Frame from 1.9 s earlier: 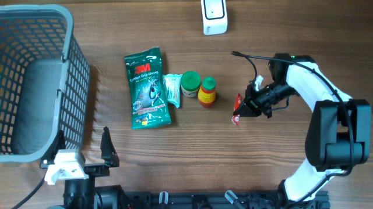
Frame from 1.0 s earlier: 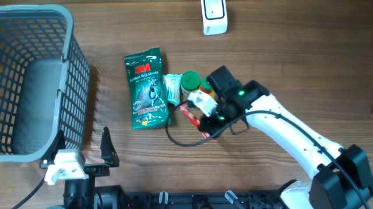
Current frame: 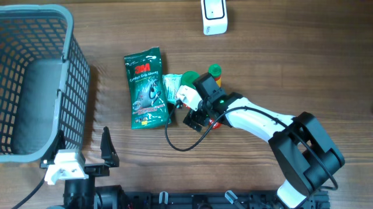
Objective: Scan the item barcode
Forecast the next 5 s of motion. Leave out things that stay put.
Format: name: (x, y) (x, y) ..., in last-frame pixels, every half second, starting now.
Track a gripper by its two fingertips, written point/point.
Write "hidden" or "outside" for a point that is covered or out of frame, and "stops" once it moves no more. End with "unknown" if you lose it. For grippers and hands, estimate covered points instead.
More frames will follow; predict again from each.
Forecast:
red sachet: (200, 114) (197, 121) (193, 128) (190, 134) (192, 135) (220, 110) (251, 71) (227, 36) (253, 28) (311, 38) (362, 84)
robot's right gripper: (186, 121)/(197, 98) (201, 112)/(201, 111) (188, 132)/(188, 132) (185, 132)/(185, 133) (186, 134)/(186, 134) (221, 127)/(221, 128) (252, 65)/(252, 65) (223, 27)/(224, 27) (217, 19)/(218, 19) (321, 41)/(321, 41) outside

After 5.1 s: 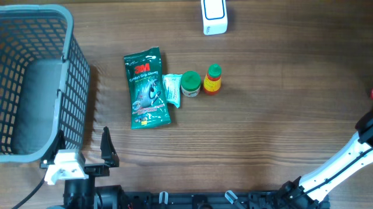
red and yellow sauce bottle with green cap: (213, 80) (213, 80) (213, 80) (212, 82) (218, 91) (238, 107) (242, 111) (242, 111) (242, 111) (251, 107) (256, 104)
robot's right gripper: outside (346, 43)/(351, 72) (232, 51)/(244, 76) (201, 75)/(214, 94) (204, 81)/(214, 92) (226, 88)/(248, 96) (232, 88)/(258, 95) (244, 92)/(255, 95) (229, 100)/(251, 100) (242, 106)/(257, 108) (251, 89)/(267, 95)

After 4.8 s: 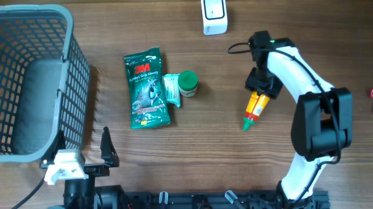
red and yellow sauce bottle with green cap: (257, 104) (254, 104) (251, 104) (249, 104) (248, 104) (245, 104) (240, 106) (234, 107) stops
robot's right gripper: (255, 90)/(270, 95) (243, 86)/(266, 95) (251, 67)/(278, 81) (247, 80)/(270, 90) (244, 89)/(262, 98) (243, 87)/(255, 95) (242, 94)/(248, 112) (243, 81)/(256, 103) (241, 75)/(257, 99) (236, 94)/(251, 111) (239, 102)/(249, 113)

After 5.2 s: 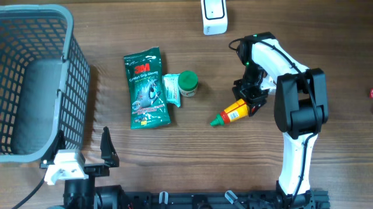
red and yellow sauce bottle with green cap: (236, 111) (237, 108) (236, 104) (228, 100) (230, 102) (240, 113) (244, 119) (241, 105) (235, 81) (230, 57) (225, 37)
robot's right gripper: (241, 106)/(251, 115) (248, 80)/(257, 96) (234, 100)/(245, 116) (229, 89)/(240, 105) (229, 91)/(239, 106) (243, 105)/(255, 116) (245, 108)/(257, 116) (247, 119)/(256, 127) (255, 120)/(261, 134) (237, 42)/(243, 56) (224, 4)/(228, 15)

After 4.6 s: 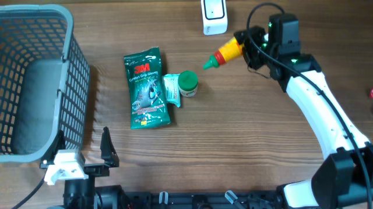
red and yellow sauce bottle with green cap: (228, 52) (224, 33) (220, 15) (229, 7) (288, 39) (347, 71) (359, 78) stops
small jar with green lid: (188, 84) (188, 84) (188, 84) (188, 84) (188, 84) (188, 84) (188, 84) (188, 84) (188, 84) (194, 89) (202, 93)
robot's right gripper: (235, 32)/(241, 45) (223, 3)/(225, 13) outside outside (371, 39)/(372, 54) outside outside (219, 54)/(242, 74) (177, 68)/(202, 80) (179, 79)/(198, 88) (201, 92)/(219, 95)

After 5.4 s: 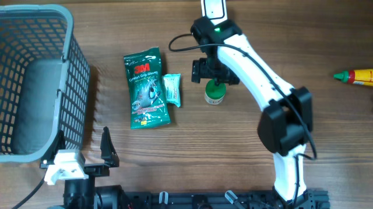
small jar with green lid: (215, 92) (215, 92) (214, 93) (221, 99) (240, 107) (232, 117) (228, 113) (234, 59) (222, 20) (244, 11) (316, 17)
robot's right gripper: (201, 81)/(229, 83) (205, 82)/(230, 90) (205, 92)/(227, 100) (213, 100)/(230, 106) (225, 114)/(242, 122) (200, 137)/(216, 146) (215, 104)/(230, 112) (225, 41)/(241, 48) (215, 2)/(231, 7) outside/(227, 2) (318, 4)/(330, 17)

